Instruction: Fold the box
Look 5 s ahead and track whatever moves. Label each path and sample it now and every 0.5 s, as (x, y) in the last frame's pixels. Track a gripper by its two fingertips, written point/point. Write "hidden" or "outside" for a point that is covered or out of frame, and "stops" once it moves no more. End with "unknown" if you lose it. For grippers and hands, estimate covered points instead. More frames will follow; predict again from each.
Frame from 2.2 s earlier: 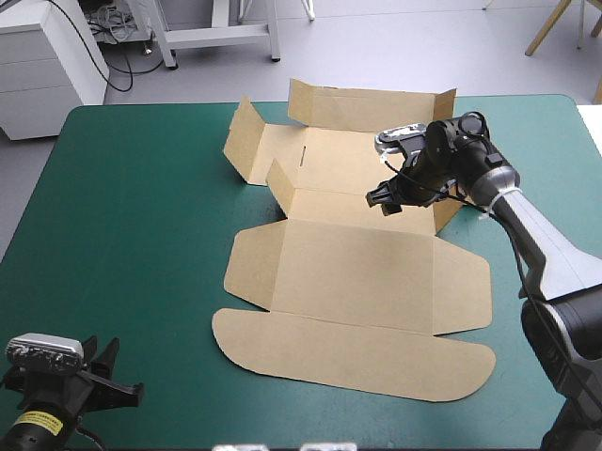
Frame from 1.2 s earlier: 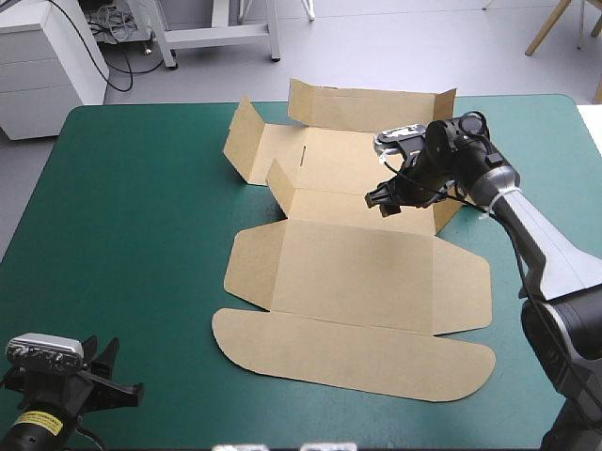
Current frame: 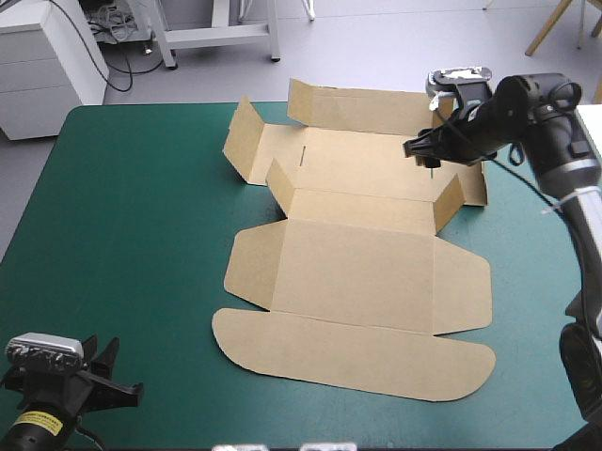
brown cardboard box: (357, 246) (357, 246) (357, 246) (357, 246) (357, 246) (361, 249) (349, 262) (328, 277) (324, 283) (324, 295) (325, 299)
right gripper: (419, 163)/(426, 166) (461, 151)/(470, 155) (448, 181)/(494, 182) (434, 201)/(470, 203) (438, 206)/(457, 205) (442, 203)/(448, 204) (412, 197)/(418, 199) (366, 187)/(369, 187) (336, 182)/(338, 178) (322, 201)/(323, 196) (318, 184)/(322, 173)

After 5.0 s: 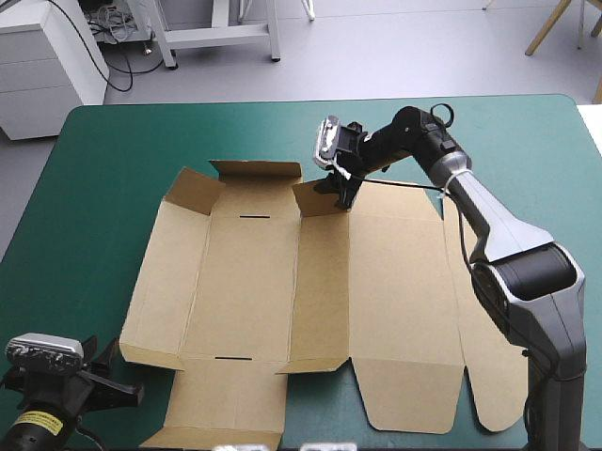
brown cardboard box: (325, 299) (325, 299) (325, 299) (325, 299) (325, 299) (325, 299) (325, 299) (325, 299) (325, 299) (333, 299) (339, 295)
left gripper: (94, 337)/(116, 339) (91, 329)/(128, 334) (97, 315)/(143, 324) (109, 309)/(129, 328) (120, 302)/(116, 330) (130, 298)/(131, 317) (139, 294)/(146, 303) (153, 290)/(164, 295) (174, 292)/(185, 301) (182, 287)/(185, 292) (204, 227)/(207, 231)
right gripper: (316, 190)/(322, 179) (355, 165)/(353, 152) (425, 194)/(418, 167) (443, 292)/(438, 260) (461, 384)/(457, 346) (463, 379)/(458, 342) (464, 373)/(459, 337) (465, 369)/(460, 333) (464, 367)/(459, 333) (464, 369)/(459, 335) (464, 374)/(460, 340)

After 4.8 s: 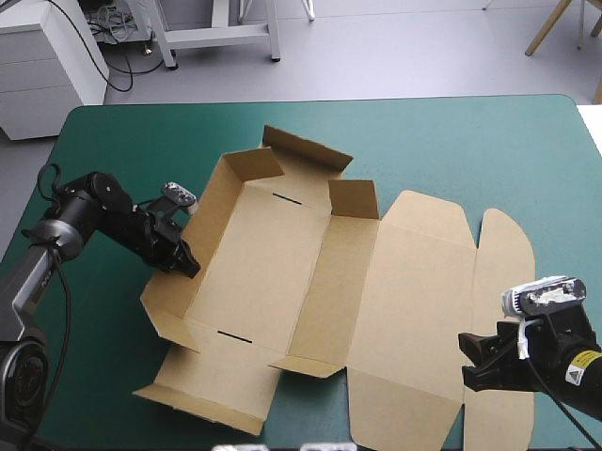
brown cardboard box: (344, 299) (332, 292) (317, 297) (323, 303) (328, 310) stops
left gripper: (195, 269)/(198, 273) (218, 181)/(219, 185) (276, 167)/(276, 171) (281, 179)/(281, 184) (287, 192)/(287, 197) (288, 195)/(288, 201) (288, 195)/(288, 201) (289, 194)/(289, 200) (291, 193)/(291, 198) stops
right gripper: (465, 372)/(460, 338) (465, 374)/(462, 340) (506, 336)/(509, 306) (499, 259)/(502, 228) (492, 183)/(494, 150) (469, 165)/(476, 162) (460, 175)/(468, 178) (454, 189)/(461, 189) (448, 203)/(453, 199) (441, 217)/(445, 209) (429, 234)/(427, 226)

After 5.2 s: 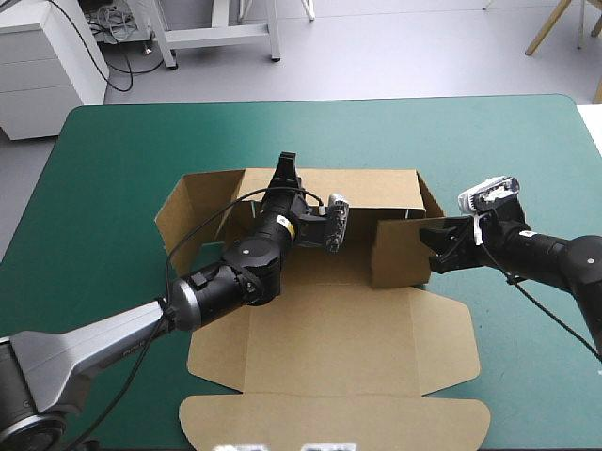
brown cardboard box: (326, 311) (326, 311) (326, 311) (327, 311) (330, 312) (339, 316) (339, 316) (339, 316) (332, 306) (356, 299) (367, 299)
left gripper: (293, 191)/(293, 196) (293, 191)/(293, 196) (293, 191)/(293, 196) (294, 191)/(294, 197) (300, 193)/(299, 203) (327, 200)/(321, 243) (313, 190)/(309, 246) (187, 147)/(176, 175) (117, 161)/(111, 179) (111, 196)/(107, 210) (112, 204)/(109, 217)
right gripper: (424, 241)/(420, 232) (414, 240)/(409, 233) (402, 242)/(398, 234) (406, 243)/(405, 236) (408, 239)/(412, 233) (409, 239)/(413, 232) (409, 238)/(413, 232) (410, 237)/(414, 231) (409, 225)/(412, 218) (437, 214)/(442, 211) (446, 211)/(452, 210)

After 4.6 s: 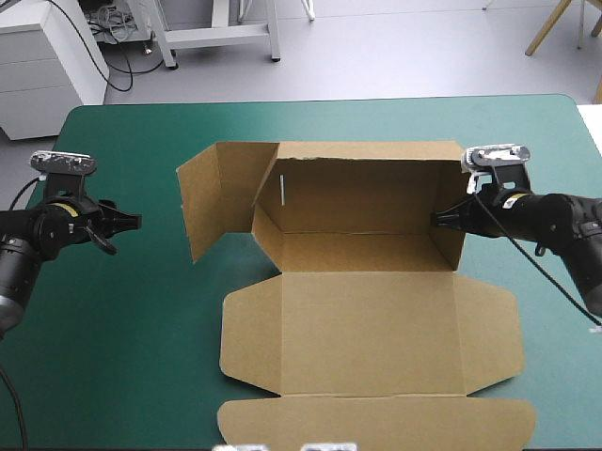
brown cardboard box: (364, 298) (368, 300) (371, 302) (372, 295) (372, 291) (372, 291) (372, 291) (372, 291) (375, 288) (378, 256) (376, 249)
left gripper: (112, 204)/(109, 218) (112, 204)/(109, 217) (111, 204)/(109, 216) (111, 206)/(109, 216) (111, 207)/(109, 217) (111, 207)/(109, 217) (112, 207)/(110, 217) (112, 207)/(110, 217) (112, 207)/(110, 217) (113, 207)/(111, 217) (161, 210)/(160, 217)
right gripper: (446, 211)/(451, 210) (446, 211)/(452, 210) (447, 211)/(452, 211) (434, 190)/(444, 190) (435, 161)/(446, 162) (438, 167)/(450, 169) (435, 191)/(450, 192) (421, 204)/(458, 203) (435, 197)/(444, 196) (453, 158)/(460, 160) (462, 147)/(469, 146)

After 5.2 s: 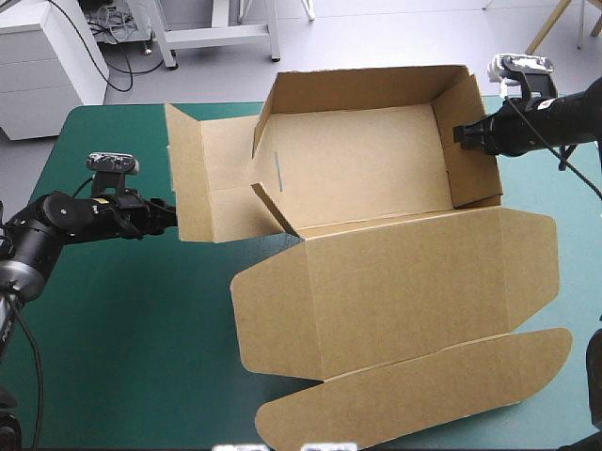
brown cardboard box: (375, 252) (365, 243) (366, 237) (374, 236) (375, 236) (372, 236) (369, 234) (360, 221) (355, 221) (349, 221) (342, 222)
left gripper: (184, 211)/(184, 218) (219, 196)/(219, 202) (237, 181)/(237, 187) (245, 153)/(245, 159) (252, 133)/(258, 144) (259, 116)/(273, 133) (264, 104)/(287, 127) (257, 115)/(293, 141) (188, 126)/(209, 152) (120, 138)/(126, 163) (106, 166)/(110, 183)
right gripper: (462, 146)/(468, 144) (453, 140)/(460, 137) (451, 136)/(458, 133) (451, 135)/(458, 133) (452, 135)/(458, 132) (452, 135)/(459, 132) (453, 133)/(459, 131) (454, 127)/(461, 125) (449, 129)/(455, 127) (443, 131)/(449, 129) (434, 134)/(440, 131)

